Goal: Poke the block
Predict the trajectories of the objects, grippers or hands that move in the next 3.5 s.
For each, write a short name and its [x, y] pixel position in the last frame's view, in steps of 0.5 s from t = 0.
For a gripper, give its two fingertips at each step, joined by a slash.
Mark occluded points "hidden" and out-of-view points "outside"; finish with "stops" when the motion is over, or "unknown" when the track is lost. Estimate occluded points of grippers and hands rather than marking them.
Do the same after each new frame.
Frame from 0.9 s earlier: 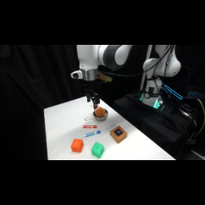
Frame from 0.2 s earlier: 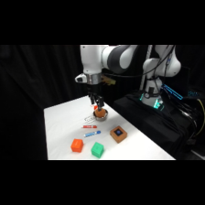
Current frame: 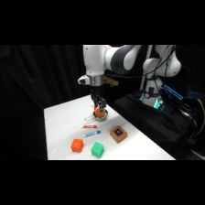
black robot gripper: [101, 111]/[96, 106] [106, 114]/[104, 111] [112, 118]/[111, 117] [118, 125]/[117, 124] [122, 131]/[121, 130] [123, 134]/[122, 133] [122, 129]/[121, 128] [120, 123]/[116, 119]

